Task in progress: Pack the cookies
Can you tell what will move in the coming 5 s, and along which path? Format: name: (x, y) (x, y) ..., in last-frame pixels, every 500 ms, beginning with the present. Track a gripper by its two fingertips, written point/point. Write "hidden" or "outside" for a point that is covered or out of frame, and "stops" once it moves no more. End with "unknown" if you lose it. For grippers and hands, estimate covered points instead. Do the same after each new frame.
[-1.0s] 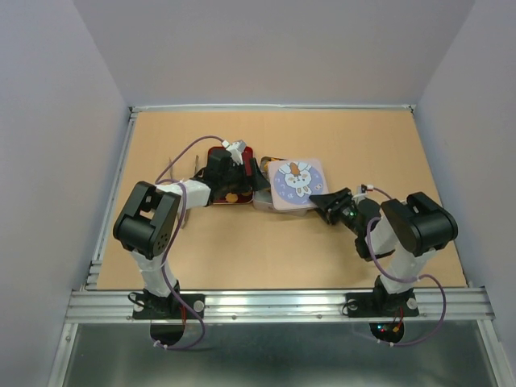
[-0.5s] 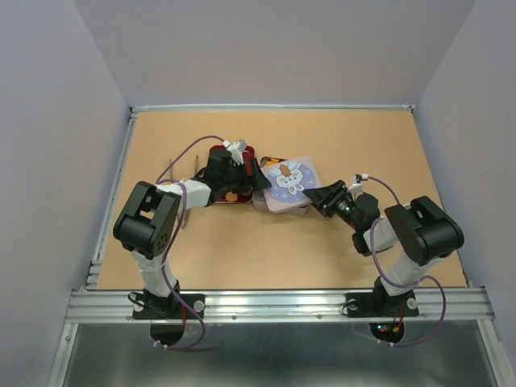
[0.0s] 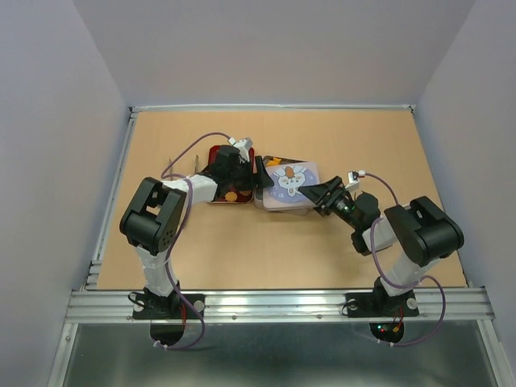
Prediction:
robot's right gripper: (299, 188)/(304, 196) (303, 192)/(313, 201) (322, 194)/(327, 197) (322, 197)/(323, 197) (319, 197)/(320, 197) (317, 201)/(317, 201) (317, 201)/(317, 202) (320, 212)/(320, 212) (319, 217)/(319, 217) (311, 211)/(311, 211) (308, 205)/(308, 205)

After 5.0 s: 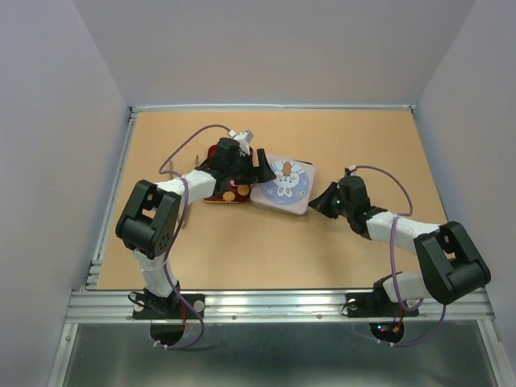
robot's left gripper: (257, 179)/(275, 177) (256, 179)/(275, 177) (258, 171)/(277, 169) (260, 167)/(279, 165) (262, 164)/(281, 162) (245, 158)/(267, 158) (260, 210)/(279, 213) (266, 212)/(285, 215) (266, 212)/(285, 214) (260, 197)/(281, 200) (198, 158)/(226, 154)
robot's right gripper: (308, 204)/(308, 204) (312, 190)/(312, 190) (312, 187)/(312, 187) (309, 184)/(309, 184) (303, 175)/(303, 175) (299, 169)/(299, 169) (296, 165)/(296, 165) (292, 160)/(292, 160) (290, 161)/(290, 161) (287, 139)/(300, 145) (319, 155)/(339, 153)

